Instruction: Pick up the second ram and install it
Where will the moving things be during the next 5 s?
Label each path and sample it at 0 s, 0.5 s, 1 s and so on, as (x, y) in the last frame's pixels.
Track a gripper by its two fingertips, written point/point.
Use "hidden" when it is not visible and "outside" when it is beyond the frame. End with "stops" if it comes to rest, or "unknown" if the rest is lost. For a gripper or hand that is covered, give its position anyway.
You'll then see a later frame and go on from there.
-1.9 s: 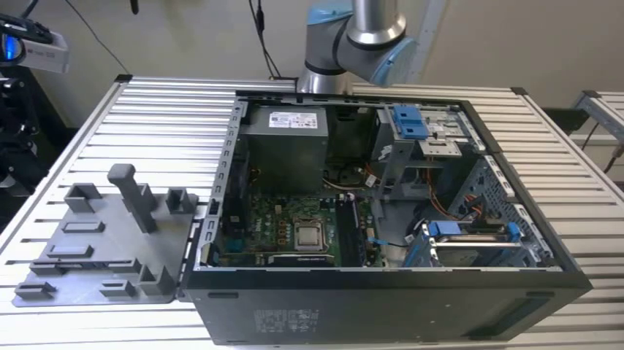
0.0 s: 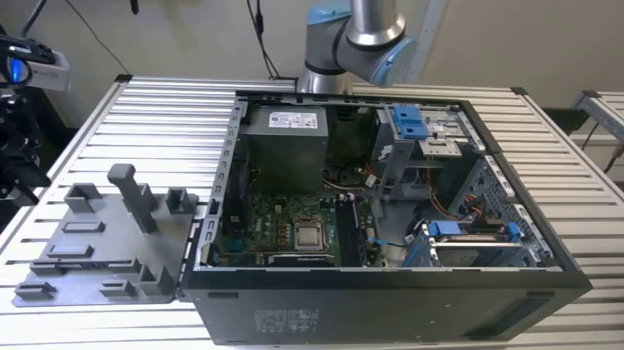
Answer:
gripper: (38, 193)/(29, 211) (40, 196)/(31, 214) (43, 199)/(33, 217) (45, 201)/(36, 220) (47, 205)/(39, 223) (49, 209)/(41, 227) (51, 213)/(43, 231) (53, 216)/(45, 234) (54, 221)/(47, 239) (56, 227)/(48, 245) (57, 233)/(49, 251)

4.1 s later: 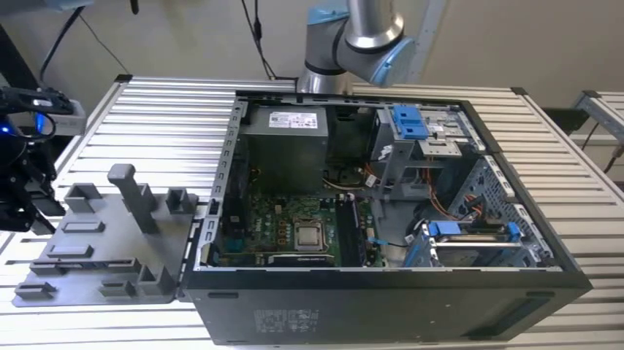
gripper: (55, 222)/(47, 240) (56, 228)/(48, 247) (57, 234)/(50, 252) (59, 238)/(52, 256) (61, 240)/(54, 258) (64, 243)/(57, 261) (68, 247)/(61, 265) (71, 250)/(64, 268) (74, 253)/(67, 270) (77, 254)/(71, 272) (79, 256)/(73, 273)

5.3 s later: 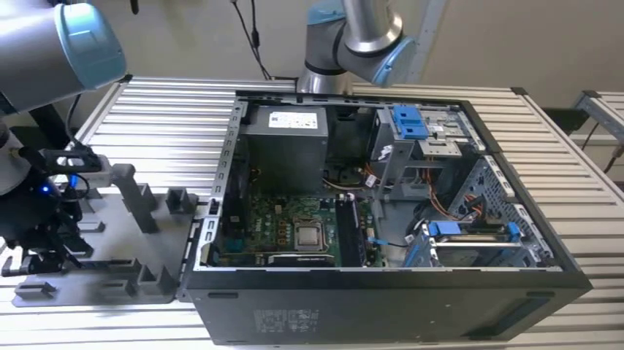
gripper: (80, 257)/(74, 274) (83, 258)/(77, 276) (86, 260)/(80, 277) (87, 261)/(82, 278) (89, 261)/(83, 279) (89, 262)/(84, 279) (89, 263)/(84, 278) (87, 267)/(85, 273) stops

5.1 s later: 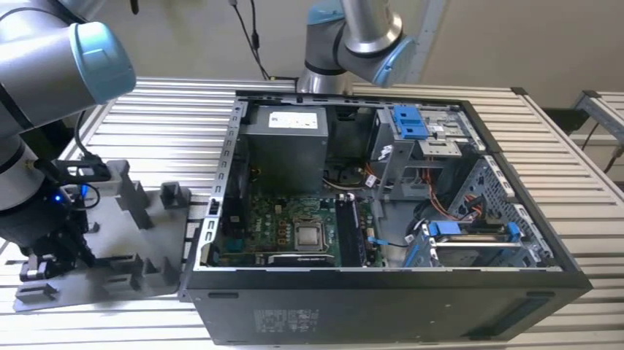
RAM stick: (84, 263) (82, 262) (77, 257) (70, 249) (63, 240) (56, 232) (49, 225) (43, 218) (37, 210) (31, 203) (25, 193)
gripper: (87, 269)/(86, 271) (86, 267)/(85, 270) (82, 262)/(81, 265) (76, 255)/(75, 257) (68, 246)/(67, 249) (59, 237)/(58, 240) (54, 232)/(53, 235) (54, 231)/(52, 234) (46, 223)/(45, 226) (36, 212)/(34, 215) (24, 199)/(22, 203)

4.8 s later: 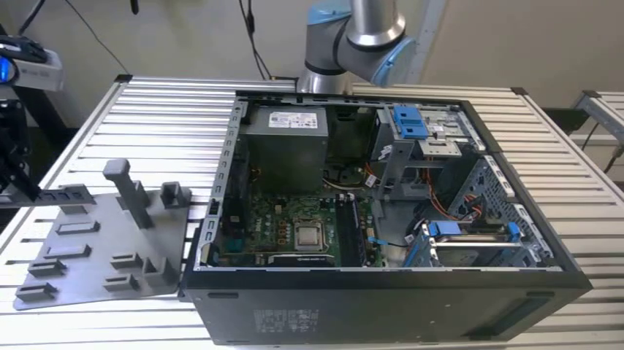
RAM stick: (27, 198) (21, 185) (15, 172) (9, 159) (2, 146) (0, 141) (0, 141) (0, 141) (0, 141) (7, 141) (16, 141)
gripper: (29, 205)/(27, 208) (17, 192)/(15, 195) (4, 178)/(1, 181) outside outside outside outside outside outside (1, 147)/outside (14, 146)/(12, 150)

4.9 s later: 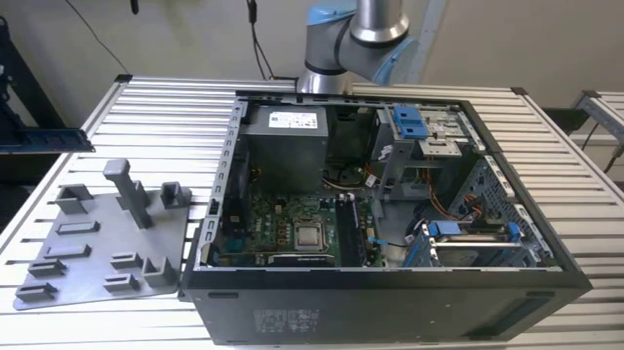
RAM stick: (14, 141) (26, 141) (40, 141) (52, 142) (65, 142) (76, 142) (87, 142) (100, 142) (114, 142) (128, 143) (142, 143)
gripper: (12, 147)/(10, 150) (25, 146)/(23, 149) (39, 146)/(37, 149) (53, 146)/(51, 149) (66, 146)/(64, 149) (77, 145)/(75, 148) (89, 145)/(87, 148) (101, 145)/(100, 148) (115, 145)/(113, 148) (128, 145)/(127, 148) (143, 144)/(141, 147)

